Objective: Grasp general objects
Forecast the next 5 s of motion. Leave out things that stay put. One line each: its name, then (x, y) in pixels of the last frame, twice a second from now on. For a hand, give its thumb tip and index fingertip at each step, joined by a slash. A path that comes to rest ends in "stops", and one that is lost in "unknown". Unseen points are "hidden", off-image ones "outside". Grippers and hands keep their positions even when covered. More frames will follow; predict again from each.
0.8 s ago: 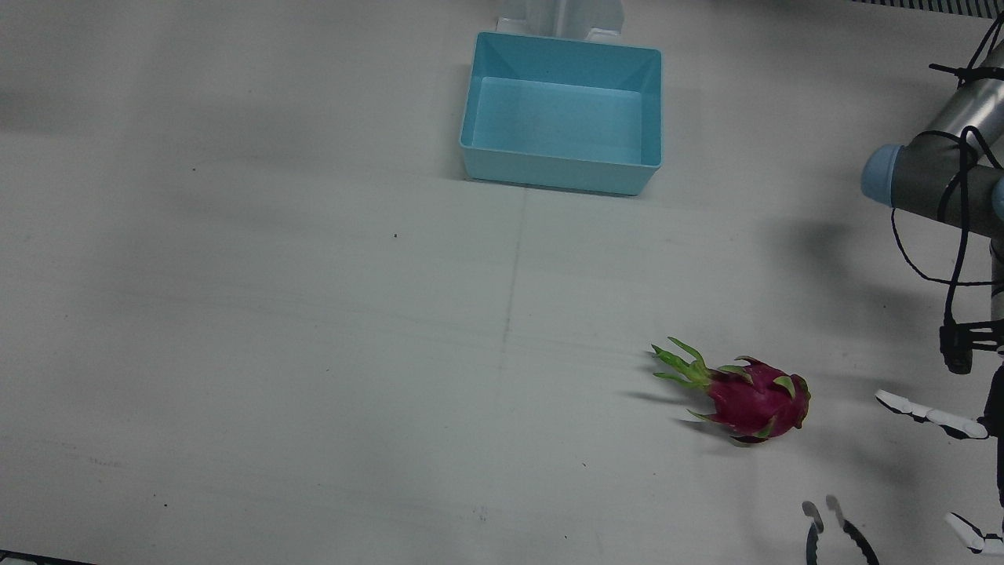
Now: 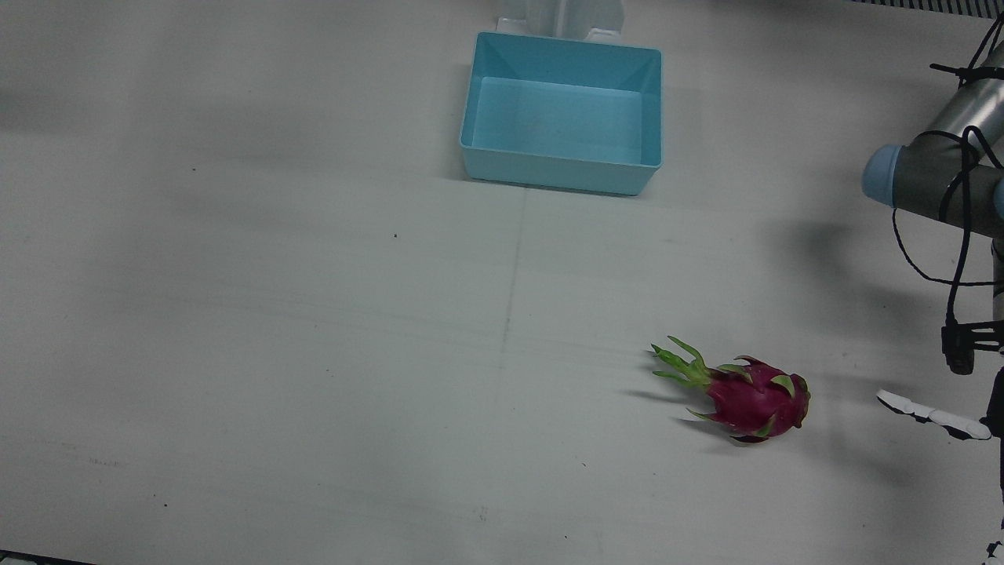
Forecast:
five-fingered robot hand: (882, 395)/(977, 563) (882, 395)/(980, 563) (883, 395)/(983, 563) (872, 375)/(957, 549) (855, 340)/(913, 523) (837, 306)/(869, 497) (796, 295)/(799, 470) (736, 307)/(710, 447) (738, 321)/(720, 460) (741, 334)/(730, 473) (741, 342)/(737, 475)

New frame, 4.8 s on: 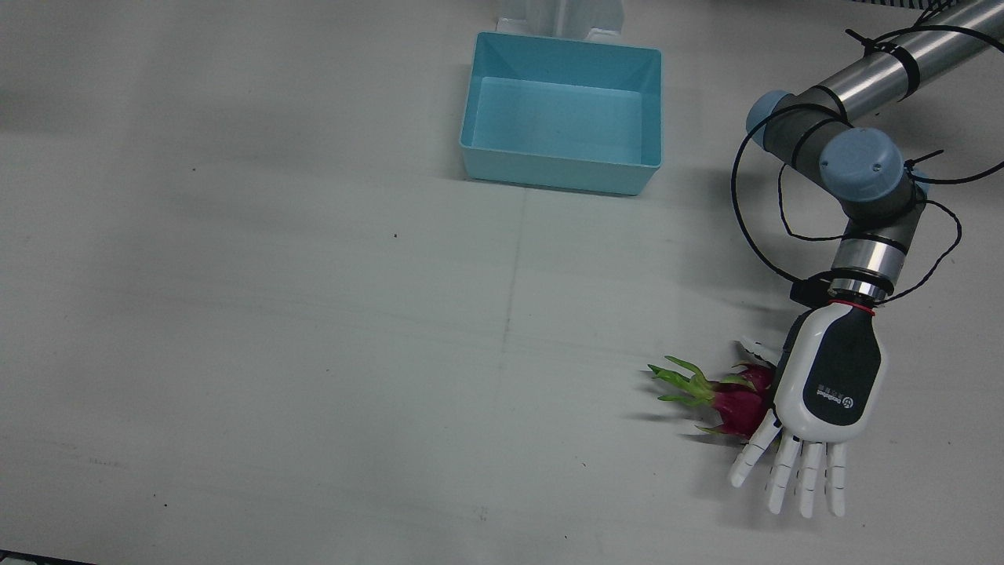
pink dragon fruit: (742, 399) (743, 399) (743, 399) (744, 399) (745, 360) (747, 317) (728, 265) (651, 185) (575, 105) (559, 81) (552, 67)
five-fingered robot hand: (742, 342)/(736, 480) (739, 341)/(739, 469) (735, 340)/(743, 457) (731, 339)/(746, 445) (736, 294)/(740, 410) (741, 243)/(733, 371) (731, 191)/(706, 319) (678, 137)/(620, 232) (625, 82)/(535, 145) (614, 65)/(517, 117) (609, 53)/(509, 98)

